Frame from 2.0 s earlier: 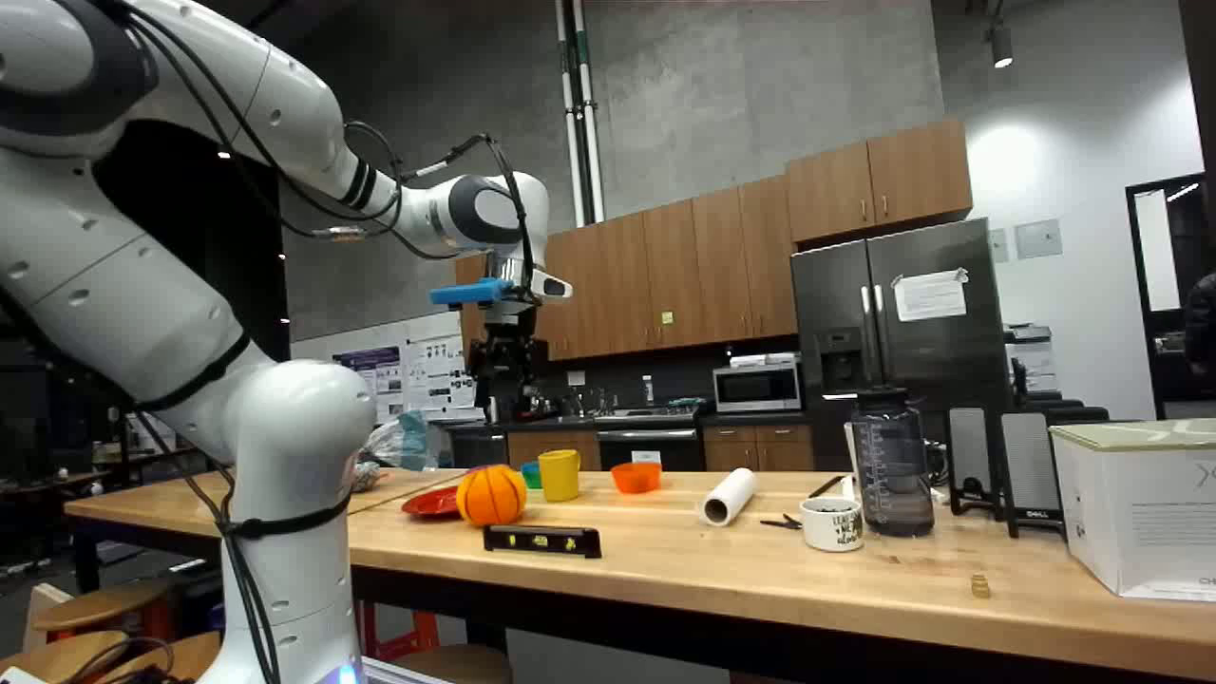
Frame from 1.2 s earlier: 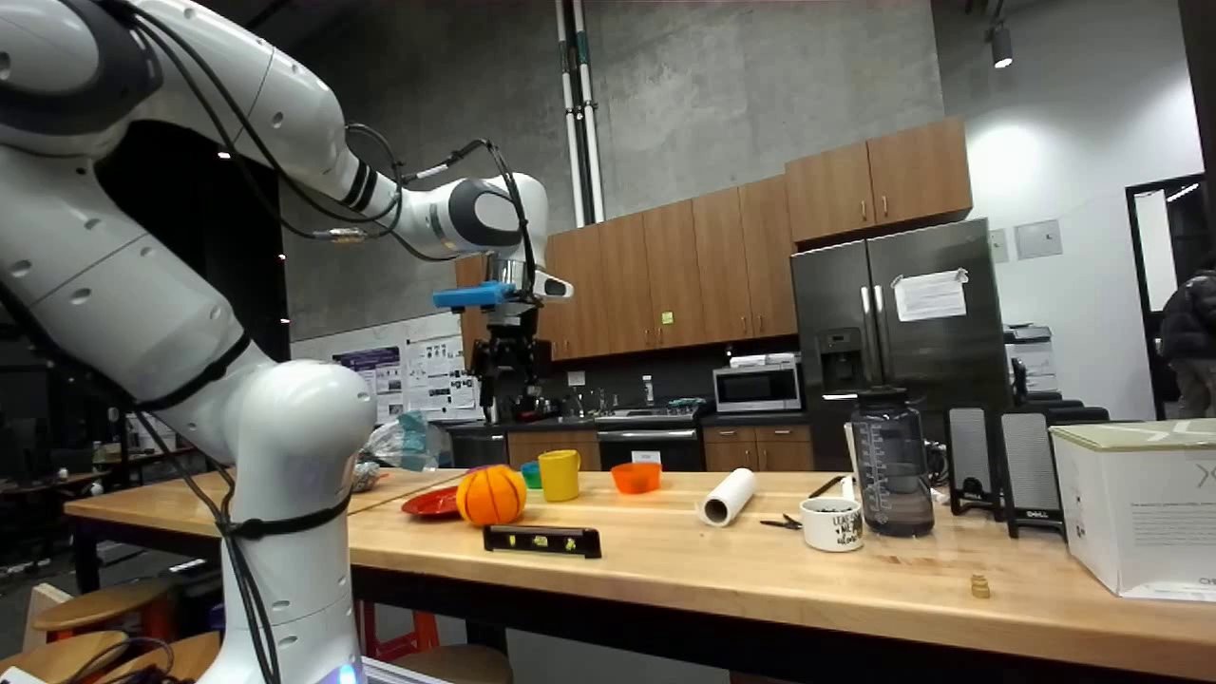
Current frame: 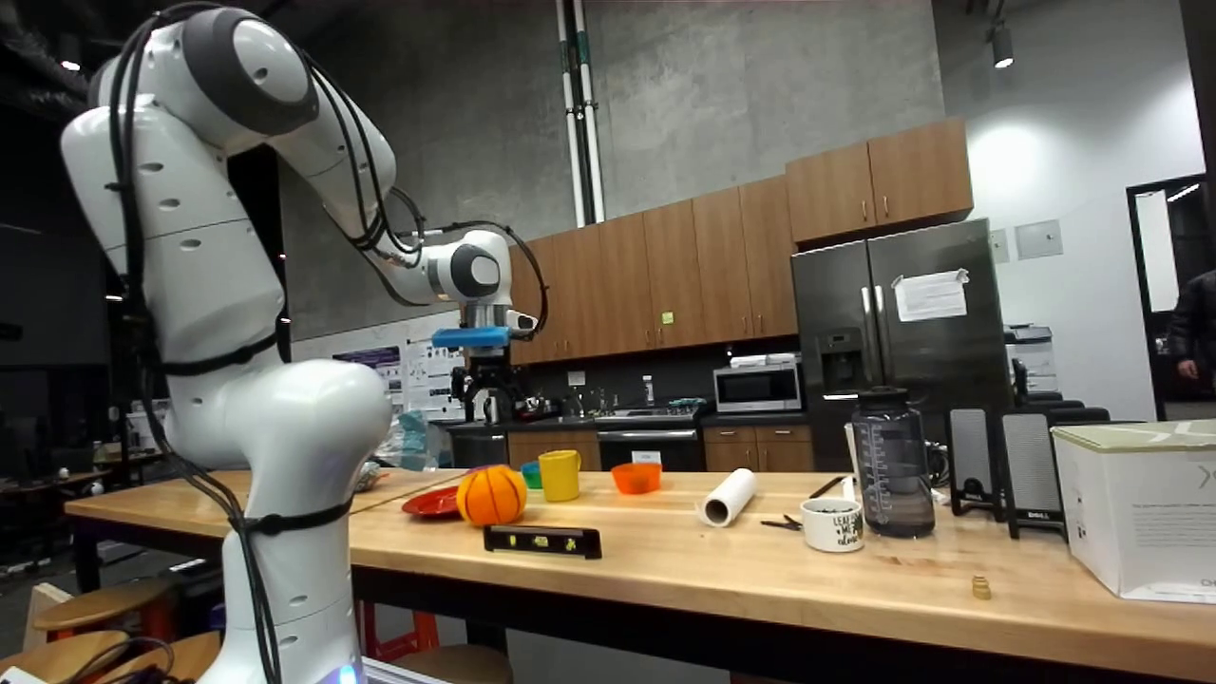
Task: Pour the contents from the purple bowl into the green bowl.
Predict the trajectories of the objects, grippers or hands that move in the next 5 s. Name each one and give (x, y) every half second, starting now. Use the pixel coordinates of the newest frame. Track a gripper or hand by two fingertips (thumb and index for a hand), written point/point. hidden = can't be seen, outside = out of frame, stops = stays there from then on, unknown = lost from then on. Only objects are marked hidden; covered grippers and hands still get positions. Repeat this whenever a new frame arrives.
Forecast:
passerby's hand: (1195, 371)/(1193, 378) outside outside outside (1110, 418)/(1102, 424) outside (789, 465)/(795, 472) (621, 460)/(627, 466) outside outside outside
gripper: (516, 427)/(474, 427) (506, 427)/(464, 429) (503, 427)/(461, 429) (503, 426)/(461, 429) (503, 427)/(462, 429) (508, 421)/(470, 424) (499, 428)/(464, 433) (483, 439)/(449, 443) (472, 454)/(438, 457) (464, 461)/(431, 464) (480, 469)/(448, 475)

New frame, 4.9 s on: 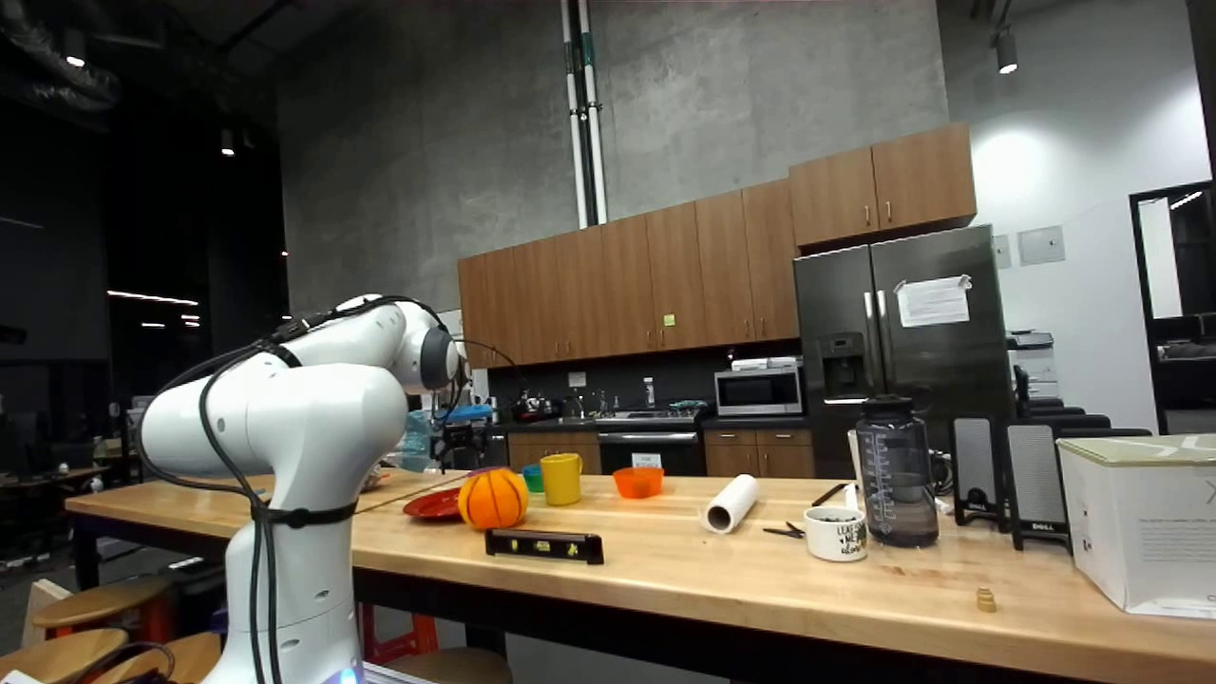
purple bowl: hidden hidden (488, 477) (498, 468) (504, 458) (506, 452) (507, 447) (511, 445) stops
gripper: (478, 467)/(446, 473) (477, 479)/(459, 483) (470, 479)/(468, 479) (479, 465)/(477, 465) (486, 447)/(485, 447) (488, 440)/(487, 440) (491, 435)/(490, 435) (499, 432)/(498, 432) (496, 429)/(495, 428) (502, 427)/(501, 426) (505, 420)/(504, 419)

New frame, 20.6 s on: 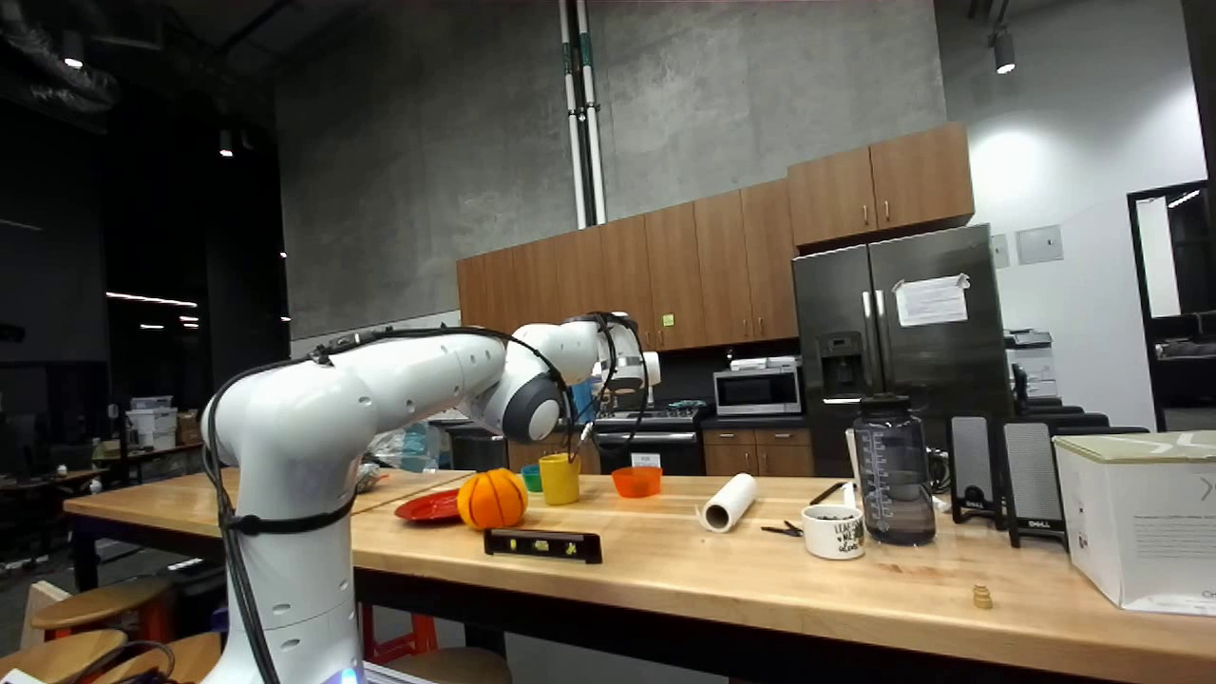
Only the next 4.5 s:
gripper: (524, 390)/(524, 389) (524, 390)/(524, 389) (523, 391)/(523, 390) (524, 393)/(523, 392) (536, 397)/(536, 396) (530, 394)/(529, 393) (514, 397)/(513, 395) (488, 395)/(487, 393) (474, 400)/(473, 399) (481, 413)/(480, 413)

